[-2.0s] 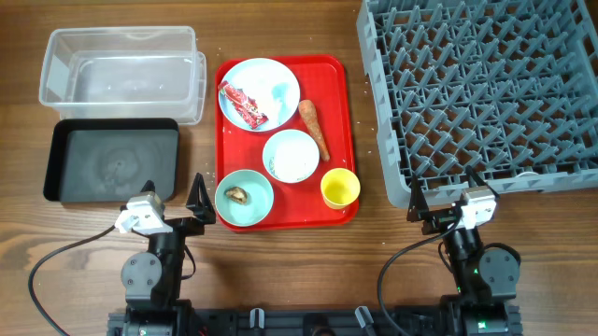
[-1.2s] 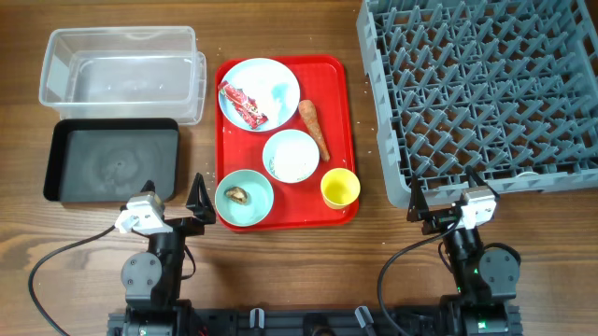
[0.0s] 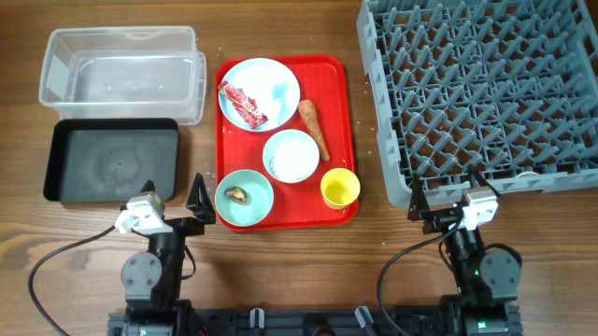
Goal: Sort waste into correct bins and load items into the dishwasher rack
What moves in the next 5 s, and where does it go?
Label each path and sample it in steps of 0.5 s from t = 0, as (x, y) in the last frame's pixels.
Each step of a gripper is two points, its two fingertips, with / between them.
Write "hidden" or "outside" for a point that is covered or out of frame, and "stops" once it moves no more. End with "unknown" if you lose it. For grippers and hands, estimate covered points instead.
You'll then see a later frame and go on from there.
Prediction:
green bowl: (244, 198) (244, 198) (244, 198) (244, 198) (244, 198) (242, 198) (240, 199) (222, 195) (193, 187) (148, 161) (93, 152)
robot's left gripper: (153, 181)/(198, 175) (154, 181)/(200, 177) (141, 152)/(192, 140) (206, 161)/(254, 158) (259, 197)/(289, 202) (265, 207)/(272, 208) (270, 205)/(270, 205) (271, 196)/(271, 196) (214, 173)/(214, 173) (148, 137)/(148, 137) (83, 142)/(83, 142)
robot's right gripper: (416, 175)/(467, 166) (413, 174)/(462, 160) (408, 123)/(458, 109) (401, 102)/(448, 92) (399, 107)/(444, 99) stops

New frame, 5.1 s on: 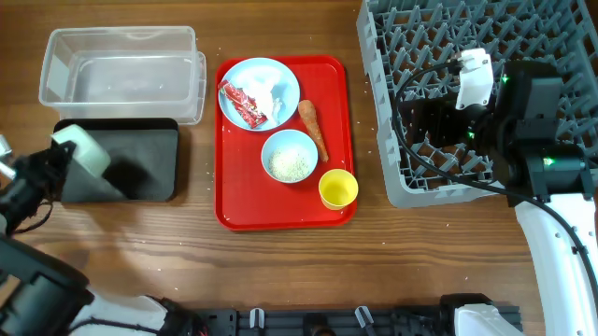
green bowl: (82, 150) (134, 163) (186, 176) (238, 189) (244, 196) (245, 198) (244, 198) stops
light blue bowl: (290, 156) (290, 156) (290, 156) (290, 156) (290, 156) (290, 156) (287, 155) (277, 146) (224, 120) (129, 141) (112, 150)
white rice: (290, 162) (290, 162) (290, 162) (290, 162) (290, 162) (290, 162) hidden hidden hidden (120, 152) (111, 167)
robot's left gripper: (74, 144)/(74, 144) (61, 142)/(61, 142) (182, 119)/(182, 119) (266, 191)/(266, 191) (254, 193)/(274, 198) (276, 161)/(298, 179) (290, 168)/(300, 178) (303, 158)/(303, 158) (236, 110)/(236, 110) (132, 122)/(132, 122) (115, 142)/(115, 142)

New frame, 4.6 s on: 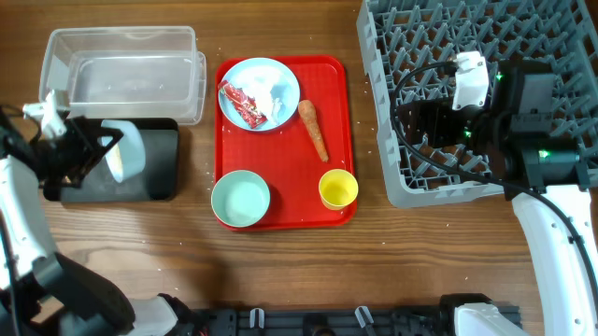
light blue bowl: (123, 150) (109, 150) (94, 150) (93, 148) (96, 148) (99, 148) (133, 133) (242, 126) (267, 135) (277, 147) (286, 158)
white rice: (114, 161) (110, 169) (106, 177) stops
robot's left gripper: (122, 133)/(122, 132) (113, 138)/(113, 138) (80, 142)/(80, 142) (74, 140)/(74, 140) (74, 140)/(74, 140) (75, 140)/(75, 140) (114, 122)/(114, 122) (266, 116)/(266, 116) (304, 156)/(304, 156) (292, 137)/(322, 147) (234, 68)/(277, 65)

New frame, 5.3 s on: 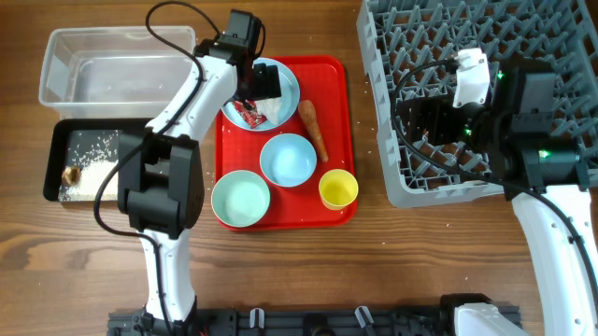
red wrapper: (243, 105) (250, 110) (248, 96) (203, 79) (134, 85) hidden (130, 86) stops
crumpled white napkin: (265, 97) (265, 102) (258, 87) (221, 68) (165, 70) stops
carrot: (313, 129) (313, 129) (313, 129) (313, 129) (313, 129) (313, 129) (313, 129) (313, 129) (311, 125) (278, 93) (130, 118)
robot's left gripper: (234, 95)/(274, 90) (254, 102)/(259, 101) (267, 93)/(268, 93) (174, 29)/(175, 28) (116, 59)/(157, 40) (173, 45)/(221, 38) (295, 101)/(340, 101) (306, 119)/(342, 119) (317, 124)/(324, 124) (282, 81)/(290, 80) (116, 109)/(124, 104)
robot's right gripper: (399, 106)/(442, 99) (399, 106)/(442, 99) (399, 106)/(442, 99) (399, 106)/(442, 99) (399, 106)/(442, 99) (398, 106)/(443, 99) (424, 107)/(473, 113) (437, 106)/(487, 118) stops

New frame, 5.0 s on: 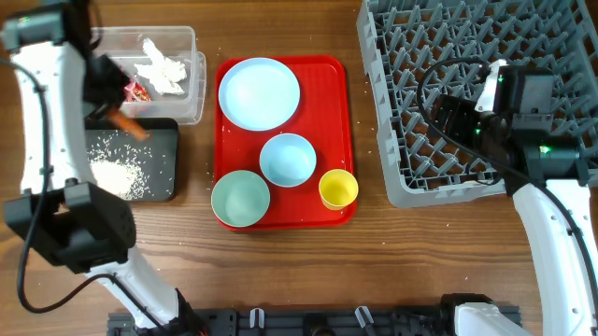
carrot: (120, 119) (112, 152) (117, 160) stops
yellow cup: (338, 189) (338, 189) (338, 189) (338, 189) (338, 189) (338, 189) (338, 189) (335, 177) (326, 146) (317, 115) (309, 95)
robot's left gripper: (111, 113)/(118, 108) (107, 161)/(111, 155) (103, 171)/(116, 150) (121, 125)/(142, 101) (218, 107)/(257, 96) (250, 117)/(289, 116) (295, 142)/(328, 153) (319, 175)/(341, 186) (323, 181)/(323, 181) (297, 100)/(297, 100) (302, 96)/(302, 96)
robot's right gripper: (434, 110)/(483, 122) (434, 114)/(483, 126) (433, 114)/(482, 126) (431, 112)/(480, 123) (431, 111)/(480, 123) (417, 113)/(463, 121) (404, 117)/(447, 122) (403, 118)/(446, 124) (402, 118)/(445, 124) (374, 93)/(404, 86) (312, 113)/(327, 92)

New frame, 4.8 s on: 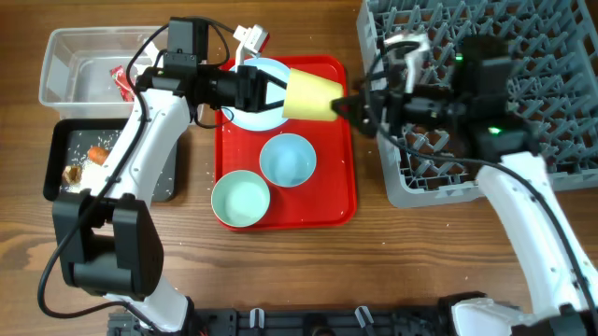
yellow cup: (312, 96) (306, 92) (362, 75) (463, 107) (458, 159) (446, 170) (446, 170) hidden hidden hidden hidden
robot's left gripper: (302, 96)/(302, 96) (302, 96)/(301, 96) (300, 96)/(303, 94) (271, 114)/(291, 108) (252, 119)/(278, 114) (251, 119)/(278, 114) (238, 134)/(269, 132) (213, 133)/(250, 131) (205, 132)/(243, 127) stops
robot's right gripper: (331, 106)/(350, 85) (311, 109)/(320, 95) (367, 88)/(379, 83) (462, 117)/(493, 126) (452, 150)/(482, 158) (438, 143)/(484, 156) (386, 113)/(431, 114) (320, 126)/(345, 122) (312, 148)/(326, 146) (310, 153)/(316, 152) (315, 155)/(315, 155)

